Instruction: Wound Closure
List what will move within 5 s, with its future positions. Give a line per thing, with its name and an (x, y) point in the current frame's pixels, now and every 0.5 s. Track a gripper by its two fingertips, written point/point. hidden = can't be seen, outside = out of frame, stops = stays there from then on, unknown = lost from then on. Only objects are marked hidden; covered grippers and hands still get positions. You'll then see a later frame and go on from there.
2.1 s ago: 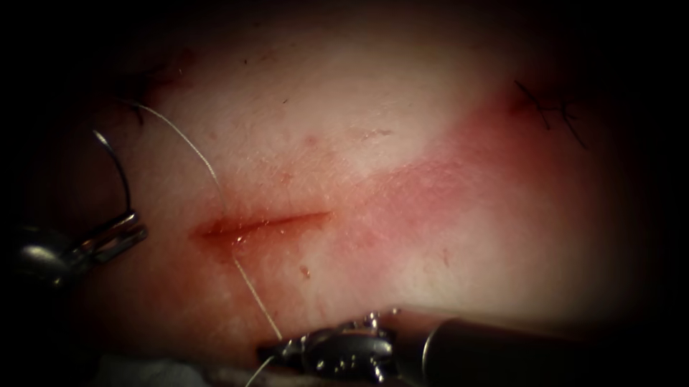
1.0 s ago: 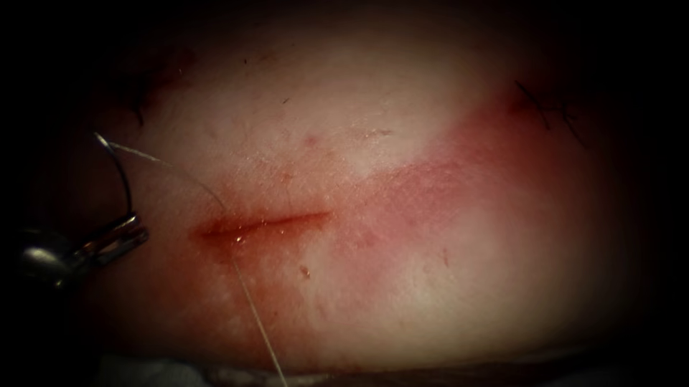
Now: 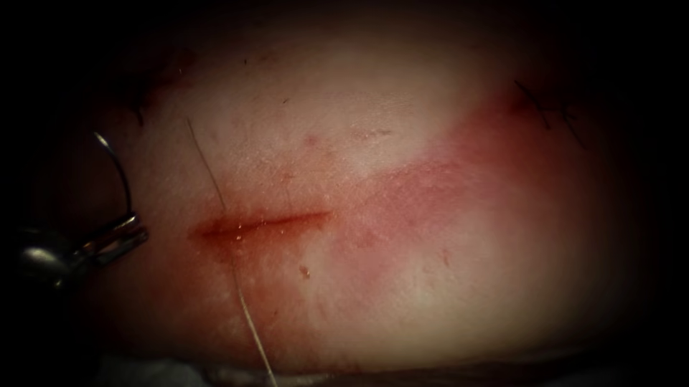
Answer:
curved suture needle: (119, 175) (124, 176) (132, 140) (192, 60) (245, 33) (271, 73) (271, 89) stops
thin suture thread: (233, 254) (243, 277) (238, 273) (237, 271) stops
left gripper: (137, 216)/(146, 235) (141, 218)/(152, 238) (153, 176)/(162, 191) (212, 82)/(221, 97) (264, 50)/(272, 64) (274, 73)/(286, 111) (234, 83)/(256, 160) (187, 160)/(209, 244) (272, 303)/(280, 362) (320, 346)/(318, 386) (337, 359)/(329, 386)
right gripper: outside outside outside outside outside outside outside outside (545, 334)/(533, 386) (529, 273)/(516, 334) (520, 249)/(506, 313)

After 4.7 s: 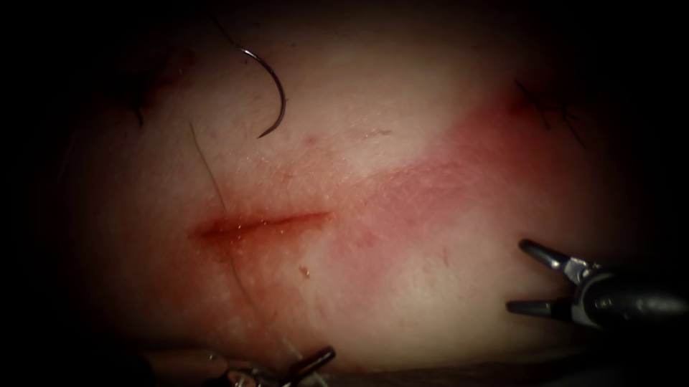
thin suture thread: (236, 268) (236, 268) (236, 268) (233, 267) (230, 265) (226, 262) (218, 263) (210, 266) (203, 263) (201, 259) (198, 254)
left gripper: (333, 352)/(326, 386) (339, 363)/(331, 386) (349, 369)/(341, 386) (351, 377)/(348, 386) (319, 371)/(322, 374) (266, 331)/(270, 342) (233, 296)/(235, 312) (228, 264)/(230, 277) (225, 236)/(227, 249) (221, 227)/(222, 239) (217, 218)/(218, 229)
right gripper: (521, 243)/(507, 307) (519, 254)/(505, 317) (516, 262)/(503, 325) (507, 265)/(495, 328) (462, 253)/(450, 314) (363, 219)/(354, 278) (255, 204)/(251, 260) (202, 211)/(200, 260) (198, 228)/(198, 268) (201, 230)/(200, 264) (204, 231)/(202, 260)

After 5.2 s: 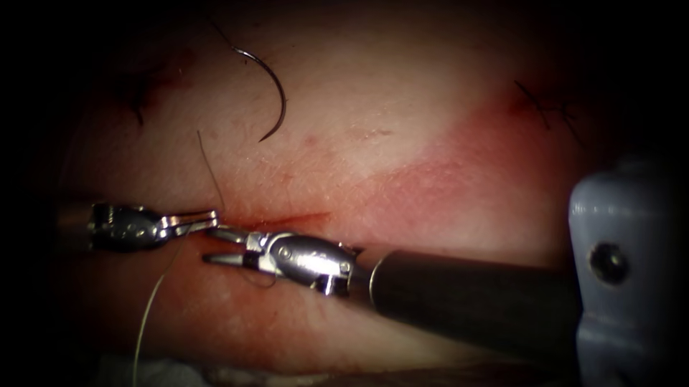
thin suture thread: (197, 253) (192, 254) (193, 253) (196, 252) (197, 252) (195, 256) (195, 258) (203, 260) (214, 262) (225, 264) (228, 264)
left gripper: (215, 214)/(216, 225) (204, 221)/(204, 231) (206, 244)/(206, 256) (212, 272)/(212, 286) (218, 299)/(219, 320) (205, 305)/(205, 320) (202, 301)/(203, 313) (211, 278)/(212, 290) (222, 250)/(222, 263) (233, 223)/(233, 235) (241, 207)/(241, 219)
right gripper: (206, 231)/(202, 258) (196, 245)/(193, 271) (189, 240)/(186, 266) (183, 231)/(180, 257) (176, 224)/(174, 249) (173, 227)/(171, 252) (173, 230)/(171, 254) (175, 238)/(173, 262) (177, 247)/(176, 272) (179, 257)/(178, 281) (173, 274)/(174, 298)

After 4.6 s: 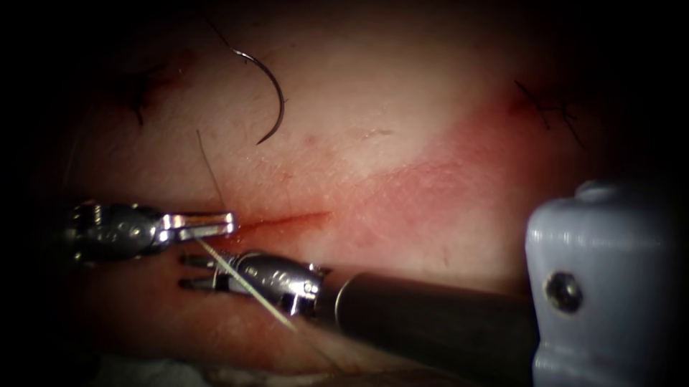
thin suture thread: (227, 264) (228, 263) (228, 263) (221, 269) (213, 278) (205, 287) (201, 288) (197, 288) (222, 280) (231, 253) (233, 262)
left gripper: (235, 217)/(235, 230) (243, 205)/(243, 216) (250, 193)/(250, 203) (229, 208)/(229, 218) (200, 231)/(200, 241) (171, 254)/(171, 263) (199, 282)/(198, 294) (226, 311)/(225, 325) (248, 255)/(247, 270) (255, 168)/(255, 182) (262, 170)/(262, 181)
right gripper: (180, 259)/(179, 283) (172, 277)/(173, 301) (164, 295)/(167, 320) (171, 285)/(173, 310) (181, 268)/(182, 294) (191, 252)/(191, 277) (173, 245)/(170, 274) (155, 238)/(150, 271) (160, 246)/(156, 279) (163, 262)/(163, 293) (160, 269)/(165, 313)

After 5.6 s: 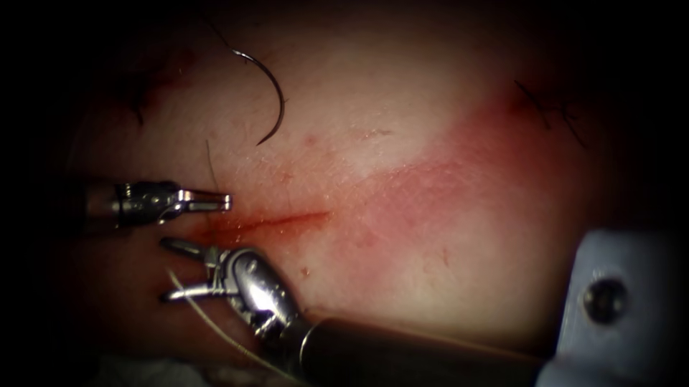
thin suture thread: (211, 283) (217, 283) (221, 283) (233, 276) (237, 269) (237, 267) (237, 256) (244, 221) (263, 190) (257, 189) (252, 188)
left gripper: (230, 198)/(230, 206) (203, 240)/(203, 249) (192, 264)/(192, 274) (196, 257)/(196, 268) (196, 250)/(196, 261) (192, 248)/(192, 258) (188, 216)/(188, 227) (193, 114)/(194, 124) (206, 30)/(209, 41) outside outside
right gripper: (162, 242)/(162, 297) (185, 217)/(184, 271) (191, 212)/(181, 258) (217, 176)/(191, 217) (221, 160)/(194, 191) (208, 168)/(202, 176) (216, 186)/(209, 195) (210, 221)/(203, 229) (226, 253)/(220, 261) outside outside

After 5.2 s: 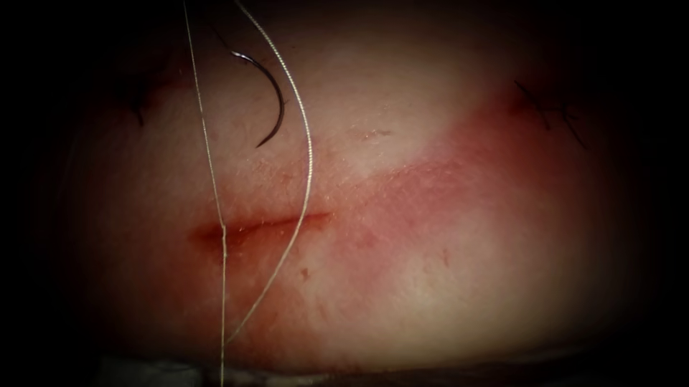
curved suture needle: (268, 95) (268, 96) (262, 108) (251, 127) stops
thin suture thread: (250, 188) (220, 195) (202, 207) (182, 222) (172, 233) (168, 234) (184, 237) (200, 239) (200, 246) (200, 255) (197, 276)
left gripper: outside outside outside outside (159, 123)/(160, 139) (179, 176)/(180, 193) (210, 210)/(210, 224) (242, 243)/(241, 254) (208, 231)/(207, 242) (197, 214)/(195, 224) (183, 226)/(181, 236)
right gripper: outside outside outside outside (188, 187)/(177, 248) (159, 186)/(148, 238) (136, 187)/(137, 238) (112, 187)/(126, 238) (146, 196)/(176, 240) (172, 221)/(209, 266) (189, 291)/(238, 319)

